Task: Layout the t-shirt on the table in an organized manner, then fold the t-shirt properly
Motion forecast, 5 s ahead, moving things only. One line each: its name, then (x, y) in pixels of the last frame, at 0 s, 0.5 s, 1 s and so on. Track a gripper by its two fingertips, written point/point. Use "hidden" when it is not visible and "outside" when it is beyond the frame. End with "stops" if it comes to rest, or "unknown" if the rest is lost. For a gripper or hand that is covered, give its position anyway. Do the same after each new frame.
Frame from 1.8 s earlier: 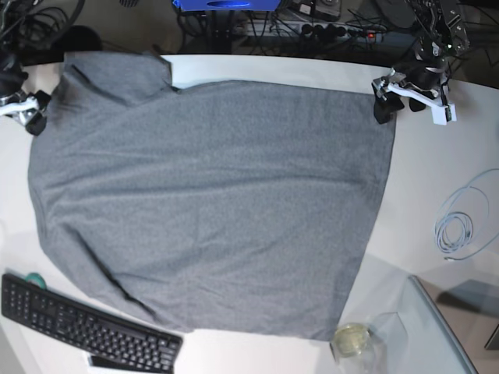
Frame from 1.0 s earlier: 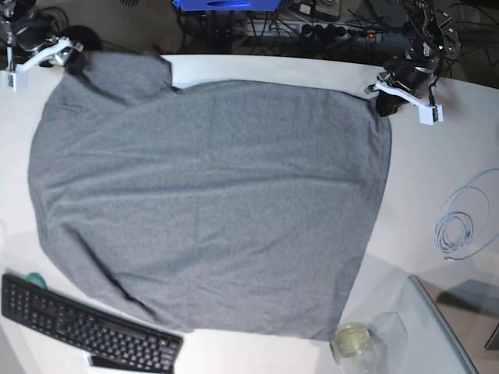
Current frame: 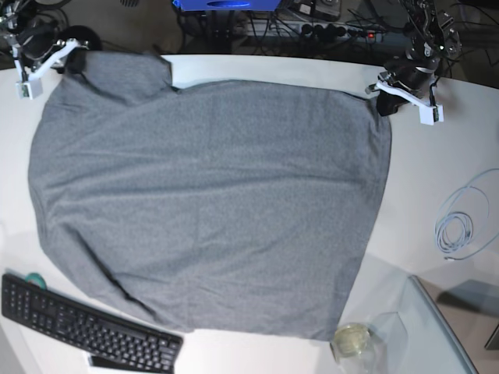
grey t-shirt: (207, 193) (207, 191) (207, 189) (207, 189) (207, 189) (208, 187) stops
robot's left gripper: (384, 109)/(383, 109) (389, 107)/(389, 107) (390, 104)/(389, 104) (391, 105)/(390, 105) (391, 102)/(390, 103) (393, 99)/(392, 99) (399, 103)/(398, 104) (400, 107)/(399, 107) stops
robot's right gripper: (75, 75)/(70, 75) (68, 84)/(65, 84) (75, 76)/(64, 76) (79, 85)/(59, 85) (66, 77)/(65, 77) (72, 61)/(71, 61) (77, 62)/(53, 63) (84, 68)/(62, 69) (88, 74)/(87, 74) (83, 81)/(82, 81) (69, 81)/(41, 78)

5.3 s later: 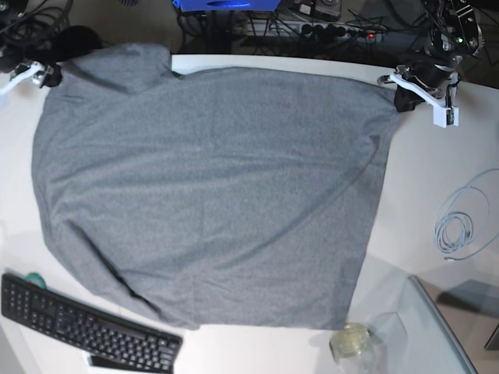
grey t-shirt: (209, 184) (209, 184) (209, 184) (209, 184) (209, 183) (210, 183) (210, 182) (212, 182) (212, 180) (209, 186) (204, 198)
robot's left gripper: (400, 109)/(399, 109) (398, 106)/(398, 106) (399, 106)/(398, 106) (399, 106)/(398, 106) (399, 105)/(398, 105) (402, 110)/(401, 110) (401, 106)/(400, 106) (411, 111)/(410, 111) (409, 99)/(408, 99) (405, 134)/(405, 134) (400, 159)/(399, 159)
robot's right gripper: (52, 86)/(28, 75) (52, 88)/(38, 74) (69, 91)/(54, 79) (84, 87)/(68, 76) (69, 86)/(68, 86) (65, 78)/(65, 78) (67, 75)/(66, 75) (65, 82)/(65, 82) (62, 77)/(62, 77) (58, 126)/(58, 126) (51, 150)/(51, 149)

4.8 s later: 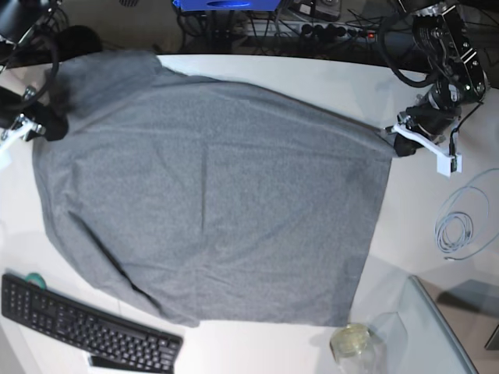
grey t-shirt: (204, 192) (204, 209) (206, 212) (206, 217) (206, 217) (206, 217) (206, 217) (206, 217) (206, 217) stops
robot's left gripper: (400, 152)/(400, 152) (396, 175)/(396, 175) (383, 195)/(382, 195) (380, 193)/(379, 194) (381, 204)/(376, 206) (464, 176)/(428, 195) (463, 108)/(428, 118) stops
robot's right gripper: (59, 140)/(59, 139) (46, 160)/(45, 159) (59, 182)/(59, 182) (55, 187)/(55, 187) (55, 204)/(42, 188) (46, 143)/(33, 129) (58, 133)/(41, 117) (57, 136)/(46, 125) (51, 144)/(50, 143) (54, 207)/(53, 206) (50, 233)/(50, 232)

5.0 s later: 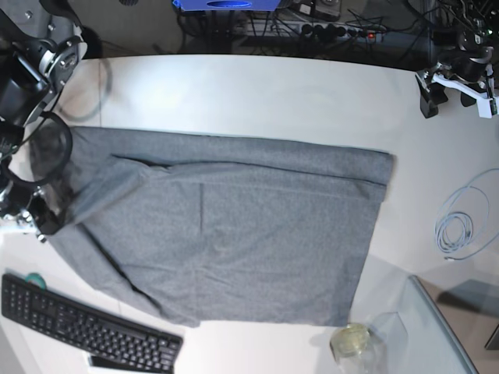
robot's left gripper: (462, 105)/(427, 114) (460, 105)/(425, 114) (384, 140)/(384, 140) (375, 163)/(375, 163) (385, 170)/(385, 170) (379, 168)/(379, 168) (382, 164)/(382, 164) (379, 170)/(379, 170) (391, 160)/(391, 160) (412, 152)/(412, 152) (412, 148)/(386, 168)
robot's right gripper: (50, 233)/(50, 232) (43, 246)/(31, 223) (33, 165)/(10, 155) (36, 162)/(15, 154) (30, 161)/(6, 152) (43, 150)/(19, 143) (33, 146)/(30, 145) (21, 146)/(17, 145) (6, 163)/outside (23, 151)/(4, 142) (50, 125)/(31, 118)

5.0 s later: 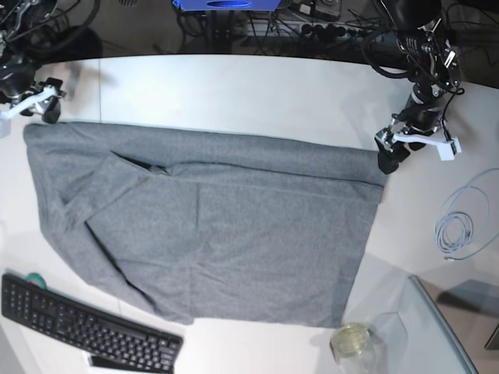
grey t-shirt: (203, 218) (203, 218) (203, 218) (204, 218) (205, 217) (207, 216) (206, 210) (204, 197) (202, 185) (199, 216) (197, 269)
robot's left gripper: (412, 148)/(386, 168) (382, 163)/(368, 174) (373, 163)/(372, 164) (375, 162)/(374, 162) (375, 161)/(374, 161) (377, 160)/(376, 161) (387, 162)/(386, 163) (407, 247)/(406, 248) (391, 133)/(390, 134) (405, 189)/(404, 190) (405, 339)/(403, 340)
robot's right gripper: (50, 125)/(31, 118) (65, 111)/(48, 102) (63, 118)/(44, 105) (56, 140)/(47, 119) (47, 143)/(42, 130) (43, 147)/(41, 138) (41, 135)/(41, 133) (4, 206)/(4, 204) (26, 116)/(25, 114) outside outside

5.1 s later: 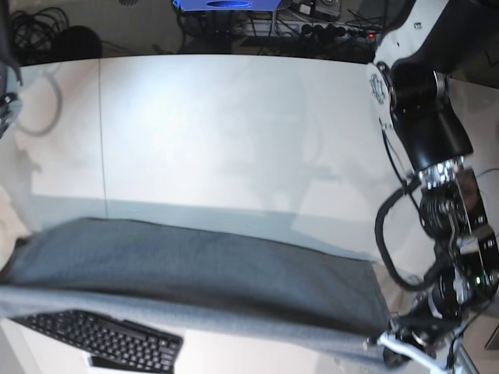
grey t-shirt: (196, 280) (183, 322) (173, 320) (186, 248) (191, 207) (191, 187) (194, 179) (194, 175) stops
robot's left gripper: (396, 356)/(394, 356) outside outside (365, 261)/(364, 261) (375, 170)/(374, 171) (382, 143)/(381, 144) (388, 120)/(386, 120) (382, 110)/(381, 111) (431, 83)/(407, 98) (405, 142)/(405, 142) (371, 136)/(371, 136)
robot's right gripper: outside outside outside outside (6, 132)/(5, 130) (18, 103)/(17, 102) (29, 93)/(29, 92) (29, 87)/(28, 86) (29, 97)/(21, 81) (1, 110)/outside (18, 155)/(17, 154)

